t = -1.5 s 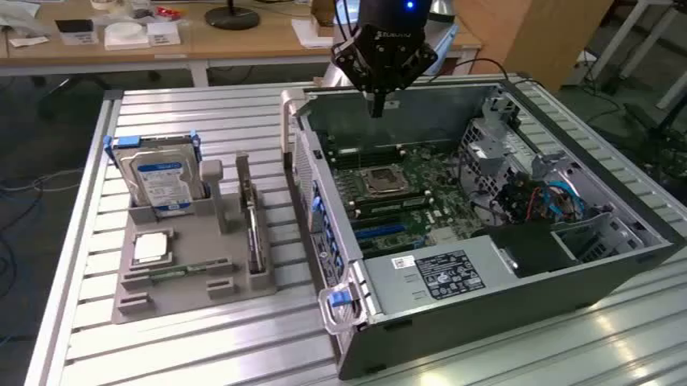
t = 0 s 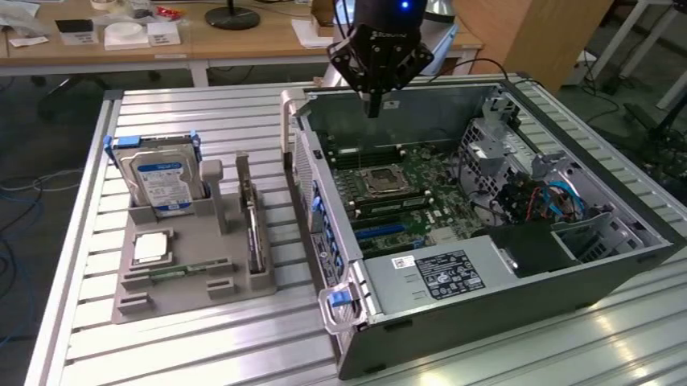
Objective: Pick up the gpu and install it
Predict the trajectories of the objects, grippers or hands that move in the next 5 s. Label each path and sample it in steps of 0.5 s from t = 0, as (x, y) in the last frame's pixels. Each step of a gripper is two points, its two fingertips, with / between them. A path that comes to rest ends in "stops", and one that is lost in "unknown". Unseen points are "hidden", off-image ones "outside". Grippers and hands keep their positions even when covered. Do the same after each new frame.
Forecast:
gripper: (370, 113)/(370, 113) (368, 114)/(368, 114) (366, 114)/(366, 114) (364, 114)/(364, 114) (362, 114)/(362, 114) (360, 114)/(359, 115) (357, 115)/(357, 115) (354, 115)/(354, 115) (350, 116)/(349, 116) (344, 116)/(344, 116) (339, 117)/(338, 117)

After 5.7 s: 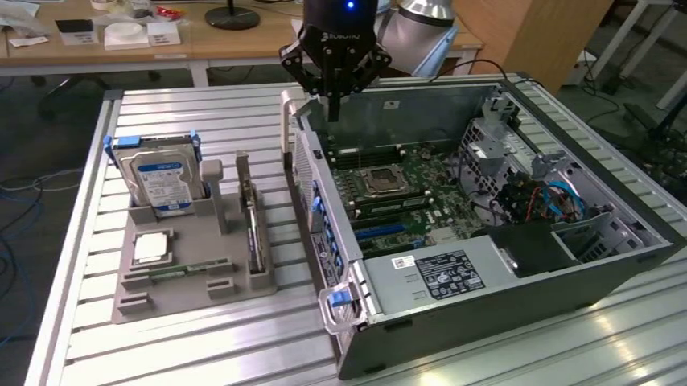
gripper: (331, 118)/(331, 118) (326, 118)/(326, 118) (321, 119)/(320, 119) (312, 120)/(312, 120) (301, 121)/(301, 121) (290, 123)/(290, 123) (279, 124)/(278, 124) (267, 125)/(267, 125) (257, 126)/(257, 126) (252, 127)/(251, 127) (251, 127)/(251, 127)

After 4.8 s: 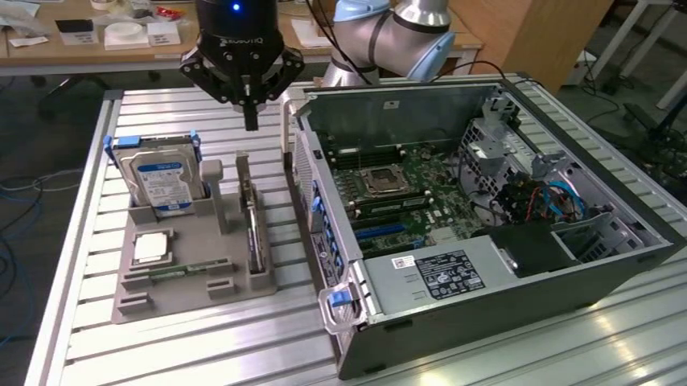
gripper: (252, 127)/(251, 127) (249, 130)/(249, 130) (248, 137)/(247, 137) (248, 144)/(247, 144) (247, 150)/(247, 150) (246, 154)/(246, 154) (245, 159)/(245, 159) stops

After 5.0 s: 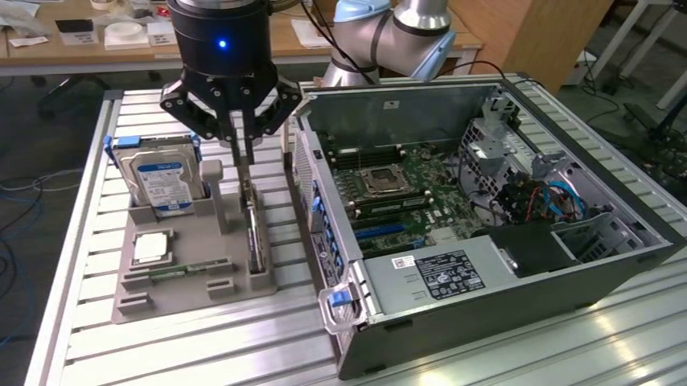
gripper: (247, 161)/(241, 161) (255, 160)/(232, 162) (263, 158)/(224, 161) (263, 158)/(224, 161) (263, 161)/(224, 164) (264, 164)/(225, 168) (264, 167)/(226, 170) stops

